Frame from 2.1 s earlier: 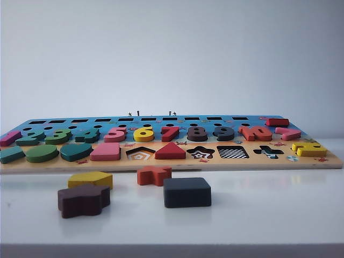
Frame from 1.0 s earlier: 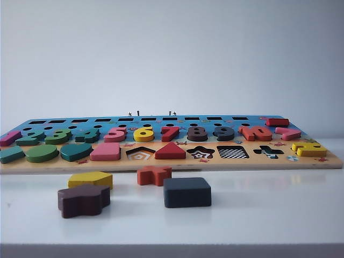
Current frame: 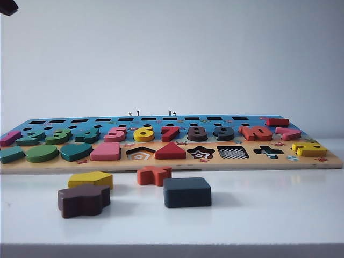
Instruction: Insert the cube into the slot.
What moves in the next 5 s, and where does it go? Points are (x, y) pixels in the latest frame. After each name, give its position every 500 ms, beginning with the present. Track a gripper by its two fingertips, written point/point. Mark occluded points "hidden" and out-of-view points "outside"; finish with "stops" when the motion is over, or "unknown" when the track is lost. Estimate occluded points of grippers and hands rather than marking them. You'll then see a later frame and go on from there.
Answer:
robot's left gripper: (24, 20)/(24, 20) outside outside outside outside outside outside outside stops
robot's right gripper: outside outside outside (309, 3)/(326, 38) (253, 13)/(253, 48) (217, 119)/(212, 113) (181, 163)/(181, 147) (170, 200)/(171, 177) (162, 217)/(165, 190) (164, 216)/(166, 191) (166, 218)/(168, 192)

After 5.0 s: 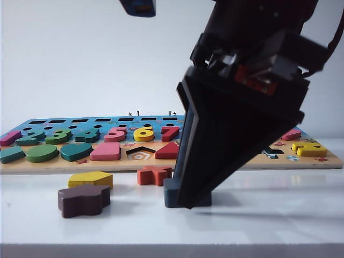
dark blue square block: (187, 192) (187, 192) (187, 193) (189, 182) (197, 146) (229, 100) (230, 93) (232, 104) (232, 123) (229, 136) (232, 140)
robot's right gripper: (167, 218)/(168, 192) (169, 220)/(170, 196) (169, 218)/(169, 197) (169, 215)/(169, 198) (181, 171)/(181, 158) (218, 102)/(221, 93) (224, 105)/(222, 97) (224, 119)/(221, 109) (224, 135)/(221, 125) (225, 150)/(222, 139) (229, 152)/(225, 141)

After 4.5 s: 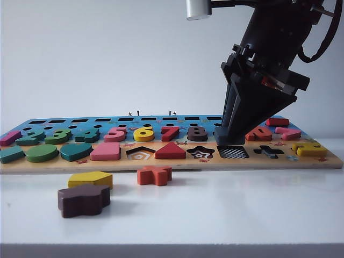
dark blue square block: (230, 136) (232, 140) (234, 144) (234, 146) (233, 147) (233, 147) (233, 147) stops
robot's right gripper: (225, 150)/(222, 139) (229, 152)/(225, 141) (230, 158)/(226, 147) (229, 160)/(225, 148) (229, 160)/(225, 148) (229, 160)/(225, 148) (229, 160)/(225, 148) (228, 160)/(225, 148) (228, 162)/(224, 147) (228, 155)/(224, 140) (210, 83)/(222, 77)

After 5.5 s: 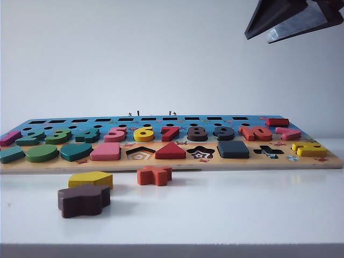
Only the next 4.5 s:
robot's left gripper: outside outside outside (14, 35)/(14, 35) outside outside outside outside stops
robot's right gripper: (243, 41)/(264, 45) (312, 45)/(322, 46) outside outside outside outside outside stops

